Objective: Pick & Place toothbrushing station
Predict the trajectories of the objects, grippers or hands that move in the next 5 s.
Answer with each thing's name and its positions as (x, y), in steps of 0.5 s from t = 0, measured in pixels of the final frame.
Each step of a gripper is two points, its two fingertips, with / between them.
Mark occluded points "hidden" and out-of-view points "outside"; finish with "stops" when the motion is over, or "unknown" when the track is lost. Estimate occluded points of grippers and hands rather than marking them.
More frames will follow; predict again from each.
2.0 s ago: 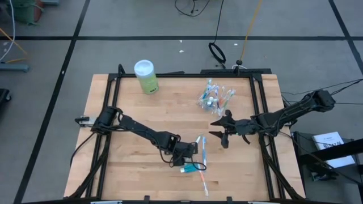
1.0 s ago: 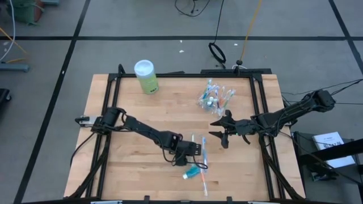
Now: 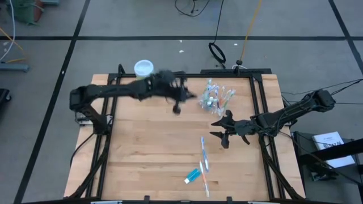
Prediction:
white and green toothbrush: (196, 96) (198, 83) (201, 87) (200, 93) stops
blue toothbrush: (205, 154) (205, 154) (205, 154) (205, 154) (205, 154) (205, 154) (205, 154) (204, 154) (207, 152) (208, 129) (219, 101)
robot's left gripper: (196, 98)/(196, 98) (196, 84)/(196, 84) (199, 88)/(199, 88) (198, 93)/(198, 93) (196, 94)/(198, 98) (180, 89)/(182, 96) (167, 99)/(169, 106) (169, 103)/(170, 110) stops
robot's right gripper: (210, 132)/(211, 125) (210, 132)/(211, 125) (210, 132)/(211, 125) (210, 132)/(211, 125) (207, 129)/(209, 122) (197, 128)/(199, 121) (196, 142)/(199, 137) (203, 146)/(207, 142) (201, 147)/(204, 144) (201, 136)/(201, 136) (223, 94)/(223, 94)

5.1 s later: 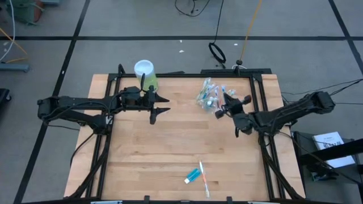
robot's left gripper: (170, 101)/(170, 109) (170, 101)/(170, 109) (169, 102)/(170, 109) (169, 102)/(170, 110) (169, 102)/(170, 110) (169, 105)/(170, 112) (170, 112)/(170, 120) stops
robot's right gripper: (224, 93)/(224, 93) (222, 91)/(222, 91) (223, 98)/(223, 98) (223, 101)/(223, 101) (222, 100)/(223, 100) (221, 103)/(225, 100) (214, 116)/(215, 112) (195, 148)/(196, 143) (205, 182)/(207, 177) stops

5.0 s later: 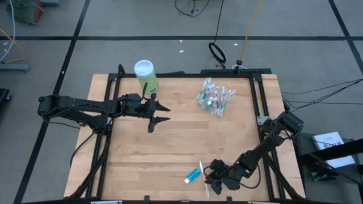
orange and white toothbrush: (204, 179) (202, 182) (201, 181) (201, 181) (201, 181) (198, 179) (203, 169) (197, 153) (188, 135) (183, 125) (184, 124)
robot's left gripper: (171, 111)/(170, 119) (171, 111)/(170, 119) (171, 111)/(170, 119) (170, 111)/(170, 119) (170, 111)/(170, 119) (170, 112)/(170, 119) (170, 111)/(170, 119) (170, 114)/(169, 122) (176, 117)/(175, 125) (182, 120)/(181, 129) (181, 121)/(180, 130)
robot's right gripper: (205, 182)/(206, 179) (203, 186)/(204, 184) (199, 181)/(198, 178) (200, 184)/(198, 179) (203, 176)/(201, 171) (204, 176)/(203, 174) (208, 176)/(207, 176) (195, 132)/(195, 131) (189, 131)/(189, 130) (188, 126)/(188, 125) (188, 126)/(188, 125)

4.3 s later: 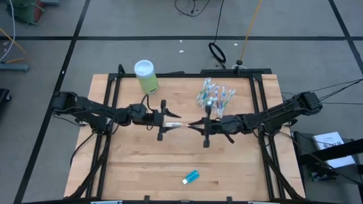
orange and white toothbrush: (183, 125) (184, 124) (184, 124) (185, 122) (189, 111) (193, 100) (196, 95) (197, 93) (197, 93) (198, 95) (198, 97)
robot's left gripper: (182, 119)/(181, 127) (182, 121)/(181, 130) (181, 123)/(181, 126) (181, 124)/(181, 124) (182, 117)/(182, 117) (191, 98)/(191, 98) (197, 92)/(197, 92) (194, 90)/(194, 90) (194, 92)/(194, 92) (195, 94)/(196, 94) (195, 95)/(195, 95)
robot's right gripper: (189, 126)/(189, 125) (188, 126)/(188, 125) (188, 126)/(188, 124) (187, 126)/(188, 124) (190, 120)/(192, 115) (197, 122)/(199, 116) (200, 120)/(202, 115) stops

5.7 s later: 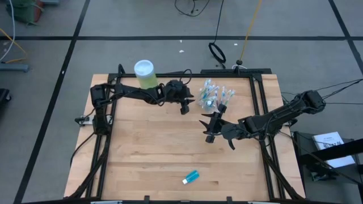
small teal bottle with white cap: (191, 177) (191, 177) (191, 177) (191, 177) (191, 177) (191, 173) (190, 167) (190, 162) (194, 152) (198, 143) (202, 133)
robot's left gripper: (194, 97)/(194, 100) (188, 101)/(189, 108) (172, 95)/(173, 103) (156, 101)/(157, 109) (153, 106)/(153, 114) (155, 108)/(155, 116) (155, 109)/(155, 117) (157, 108)/(157, 116) (168, 106)/(167, 114) (179, 114)/(178, 123) (184, 119)/(182, 128)
robot's right gripper: (200, 120)/(202, 115) (199, 121)/(201, 115) (189, 137)/(189, 131) (183, 148)/(182, 140) (192, 179)/(188, 171) (192, 181)/(188, 173) (193, 175)/(189, 168) (192, 166)/(189, 160) (198, 137)/(197, 131) (202, 136)/(202, 128) (203, 136)/(201, 129)

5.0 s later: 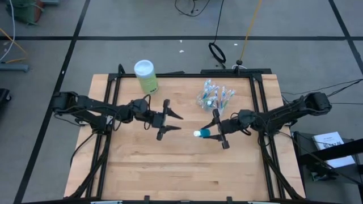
small teal bottle with white cap: (202, 133) (200, 136) (197, 139) (197, 139) (196, 141) (195, 143) (201, 133) (210, 112) (211, 102) stops
robot's left gripper: (184, 119)/(182, 128) (187, 126)/(184, 135) (186, 132)/(182, 140) (197, 136)/(192, 144) (198, 138)/(194, 145) (196, 142)/(193, 146) (197, 134)/(195, 138) (213, 111)/(213, 115) (210, 98)/(212, 102) (211, 95)/(214, 98) (211, 99)/(214, 102)
robot's right gripper: (203, 136)/(201, 129) (198, 143)/(195, 136) (198, 143)/(195, 137) (199, 143)/(196, 137) (199, 143)/(196, 137) (199, 143)/(195, 135) (208, 137)/(205, 128) (220, 124)/(219, 117) (220, 117)/(220, 116) stops

